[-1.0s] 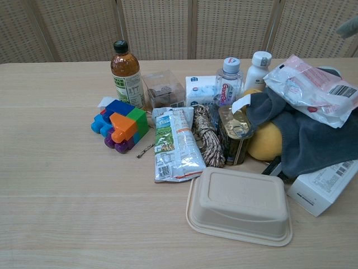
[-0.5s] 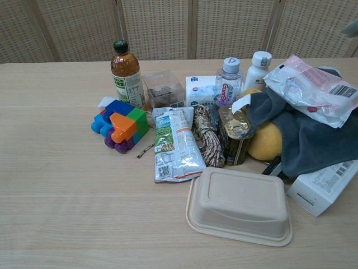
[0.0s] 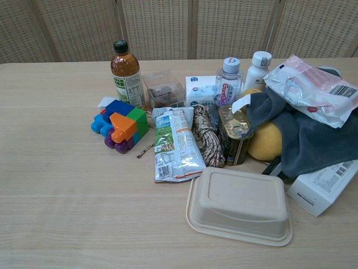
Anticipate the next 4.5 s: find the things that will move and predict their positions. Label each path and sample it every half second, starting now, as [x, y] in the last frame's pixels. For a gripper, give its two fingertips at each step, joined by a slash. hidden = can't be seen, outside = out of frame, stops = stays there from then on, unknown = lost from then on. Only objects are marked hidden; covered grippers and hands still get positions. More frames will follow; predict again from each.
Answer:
pink and white plastic packet: [313, 91] [313, 91] [313, 91] [313, 91] [313, 91] [313, 91] [317, 88] [326, 80] [346, 61] [356, 31]
dark gray towel: [314, 126] [314, 126] [314, 126] [314, 126] [314, 126] [314, 125] [317, 121] [320, 115] stops
small black clip with gray band: [277, 169] [277, 169] [277, 169] [277, 169] [277, 169] [277, 169] [279, 170] [282, 170] [286, 171] [286, 171]
robot gripper: outside outside outside [335, 105]/[328, 49] [322, 108]/[318, 54] [313, 111]/[313, 61] [320, 110]/[315, 58] [331, 99]/[322, 42] [338, 76]/[333, 20] [345, 39]/[348, 0]

